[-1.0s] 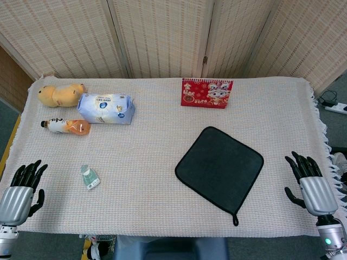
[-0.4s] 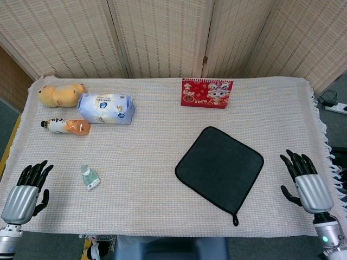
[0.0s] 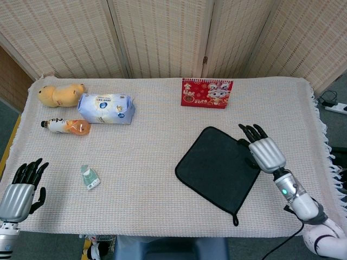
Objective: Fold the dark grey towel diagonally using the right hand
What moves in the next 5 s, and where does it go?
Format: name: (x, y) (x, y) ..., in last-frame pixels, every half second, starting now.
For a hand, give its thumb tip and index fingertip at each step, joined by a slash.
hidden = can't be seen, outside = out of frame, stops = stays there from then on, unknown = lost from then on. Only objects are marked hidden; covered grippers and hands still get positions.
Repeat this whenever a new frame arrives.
dark grey and yellow towel: (220, 168) (220, 168) (220, 168) (220, 168) (220, 168) (220, 169) (224, 171) (230, 175) (234, 177) stops
left robot hand: (43, 188)/(48, 163) (38, 187)/(42, 161) (35, 187)/(39, 161) (31, 187)/(34, 161) (31, 187)/(35, 161) (32, 188)/(36, 162) (33, 188)/(37, 162) (37, 189)/(41, 164) stops
right robot hand: (239, 141)/(239, 125) (201, 135)/(198, 121) (190, 142)/(186, 125) (184, 145)/(181, 129) (188, 145)/(185, 130) (192, 144)/(188, 131) (203, 148)/(198, 136) (226, 164)/(221, 152) (240, 174)/(235, 162) (248, 181)/(239, 165) (260, 191)/(246, 167)

